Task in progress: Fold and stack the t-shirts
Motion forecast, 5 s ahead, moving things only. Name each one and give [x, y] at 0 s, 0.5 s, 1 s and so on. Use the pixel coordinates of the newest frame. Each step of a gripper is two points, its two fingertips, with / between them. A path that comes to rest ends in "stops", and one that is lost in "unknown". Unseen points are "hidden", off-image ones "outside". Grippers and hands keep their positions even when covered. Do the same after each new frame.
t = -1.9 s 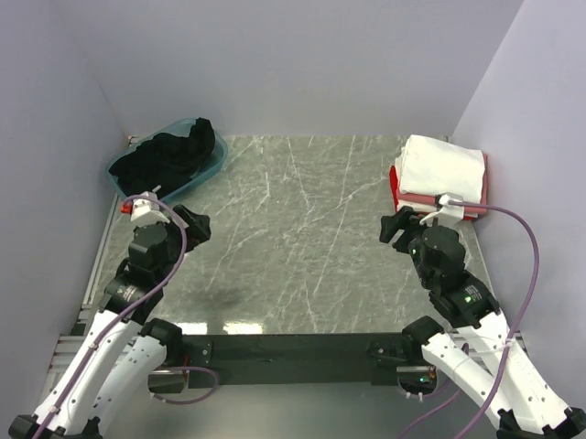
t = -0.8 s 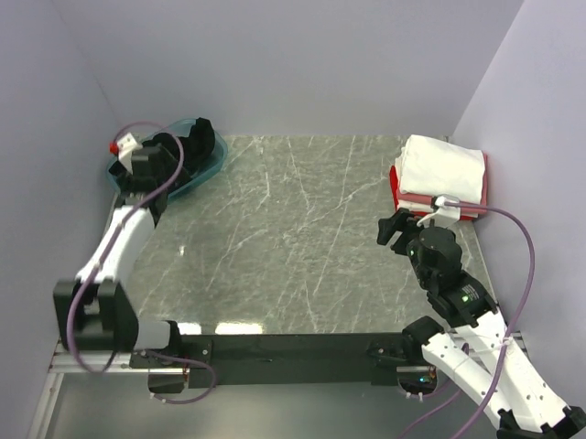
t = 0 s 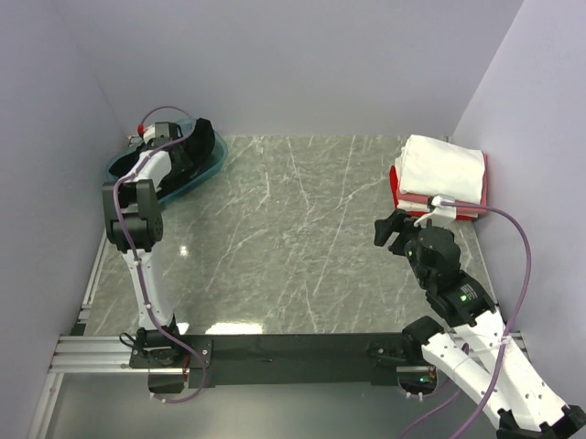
black t-shirt: [167, 159] [170, 163] [165, 126] [232, 145] [269, 204] [278, 231] [278, 231] [282, 228] [283, 260] [287, 274] [306, 268]
robot's left gripper: [160, 183]/[181, 171] [171, 177]/[172, 176] [153, 110]/[154, 109] [200, 101]/[207, 99] [208, 237]/[230, 230] [233, 265]/[252, 260] [251, 261]/[269, 257] [247, 244]/[247, 244] [176, 214]/[186, 208] [186, 233]/[210, 223] [205, 268]/[230, 259]
robot's right gripper: [377, 220]/[402, 226] [378, 220]/[403, 226] [377, 221]/[402, 227] [376, 221]/[401, 226] [347, 236]/[371, 239] [317, 269]/[340, 268] [315, 278]/[333, 277] [328, 268]/[328, 268] [385, 212]/[385, 212] [395, 217]/[395, 217] [411, 213]/[411, 213]

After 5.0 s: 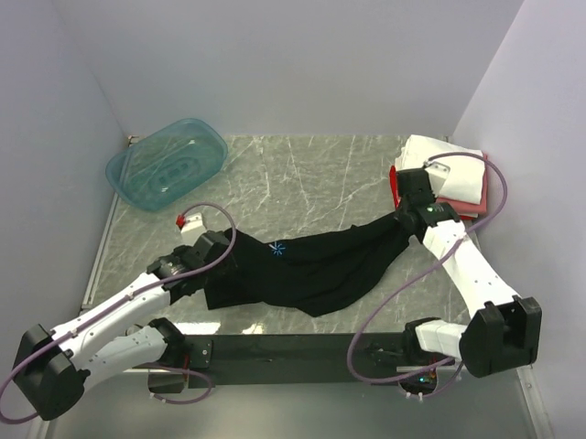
black t-shirt: [306, 268] [312, 265] [314, 264] [318, 260] [304, 228] [306, 244] [303, 251] stops
robot's left gripper: [205, 268]/[230, 259] [213, 288]/[233, 280] [223, 292]/[232, 288] [232, 274]/[232, 274] [191, 190]/[191, 190] [188, 190]/[188, 190] [190, 250]/[212, 239] [183, 270]/[198, 256] [182, 272]/[194, 258] [179, 281]/[192, 267] [184, 276]/[190, 271]
robot's right gripper: [411, 213]/[411, 213] [418, 210]/[418, 210] [417, 208]/[417, 208] [416, 208]/[416, 208] [428, 197]/[428, 197] [436, 182]/[436, 182] [411, 211]/[411, 211] [408, 208]/[408, 208] [405, 209]/[405, 209] stops

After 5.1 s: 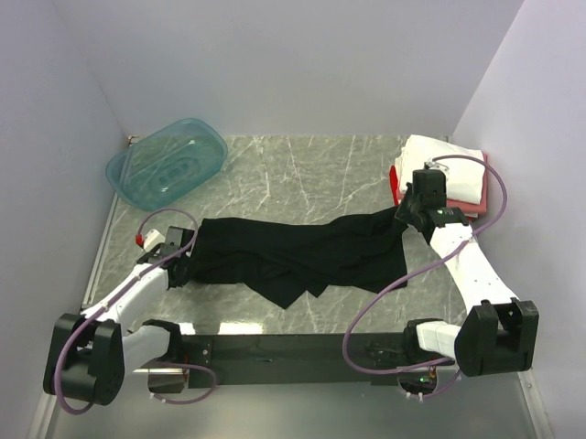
black t-shirt: [301, 253] [304, 252] [261, 251] [258, 254] [257, 254] [259, 253] stops
robot's left gripper: [188, 274]/[188, 273] [172, 223]/[172, 223] [129, 207]/[129, 207] [129, 216]/[129, 216] [128, 218]/[128, 218] stops
robot's right gripper: [403, 212]/[403, 212] [400, 213]/[400, 213] [363, 239]/[363, 239] [352, 266]/[369, 267] [339, 280]/[354, 280] [352, 267]/[352, 267] [358, 244]/[370, 246] [356, 250]/[372, 253] [352, 253]/[367, 256] [356, 257]/[362, 258] [366, 247]/[366, 247]

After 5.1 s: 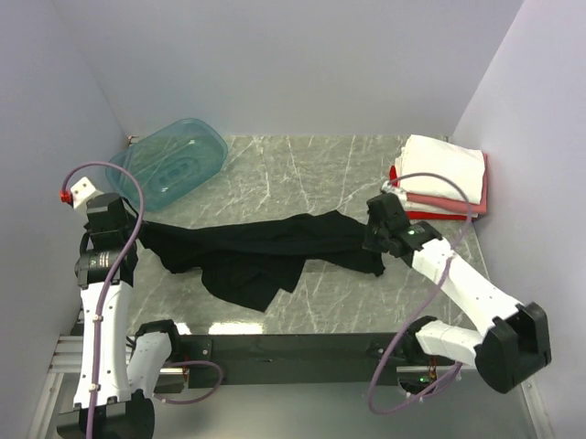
black t-shirt: [262, 252] [264, 248] [269, 253] [269, 254] [269, 254] [269, 254] [265, 252] [266, 209] [296, 257] [298, 280] [283, 229]
robot's left gripper: [128, 221]/[128, 221] [133, 209]/[133, 209] [146, 224]/[146, 224] [145, 224]/[145, 224] [145, 224]/[145, 224] [145, 224]/[145, 224] [144, 212]/[144, 212] [99, 143]/[99, 143] [93, 155]/[93, 155] [139, 123]/[139, 123] [197, 81]/[197, 81]
robot's right gripper: [369, 241]/[369, 241] [385, 223]/[385, 223] [365, 265]/[365, 265] [359, 267]/[359, 267] [359, 263]/[362, 264] [361, 266]/[361, 266] [364, 228]/[364, 228] [440, 145]/[440, 145] [485, 205]/[485, 205] [461, 172]/[461, 172] [408, 105]/[408, 105]

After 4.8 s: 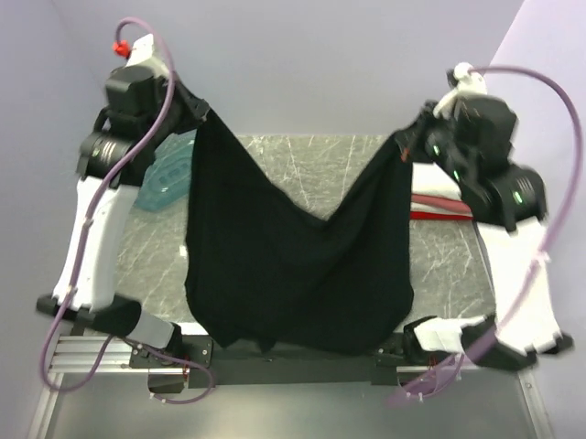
black t-shirt: [295, 256] [258, 174] [264, 193] [292, 264] [301, 174] [305, 113] [289, 189] [290, 211] [291, 218] [291, 223] [291, 223]
robot's left gripper: [206, 103]/[206, 103] [107, 66]/[107, 66] [73, 106]/[73, 106] [120, 90]/[120, 90] [207, 79]/[207, 79] [148, 56]/[148, 56] [217, 233]/[217, 233] [209, 269]/[209, 269] [200, 295]/[212, 293] [197, 287]/[218, 280] [201, 265]/[219, 253]
robot's right gripper: [399, 133]/[399, 133] [454, 99]/[454, 99] [514, 147]/[514, 147] [478, 136]/[478, 136] [416, 86]/[416, 86] [467, 81]/[467, 81] [396, 214]/[396, 214] [401, 232]/[401, 232] [413, 234]/[419, 237] [387, 231]/[403, 237] [301, 277]/[315, 274]

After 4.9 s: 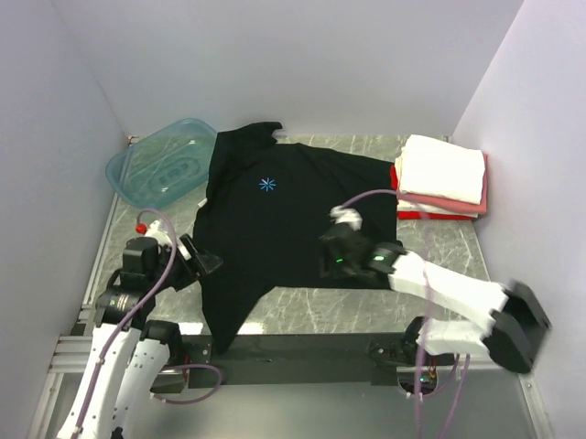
robot's left gripper: [201, 272]/[220, 261] [206, 257]/[224, 244] [212, 257]/[231, 245] [220, 265]/[239, 252] [223, 266]/[242, 254] [226, 261]/[245, 249] stops
robot's right gripper: [320, 266]/[334, 265] [264, 289]/[277, 284] [266, 292]/[279, 287] [264, 291]/[279, 285] [262, 289]/[278, 283] [279, 296]/[295, 290] [298, 297]/[315, 291] [278, 295]/[295, 288] [270, 298]/[286, 291] [266, 298]/[283, 291] [266, 301]/[282, 293]

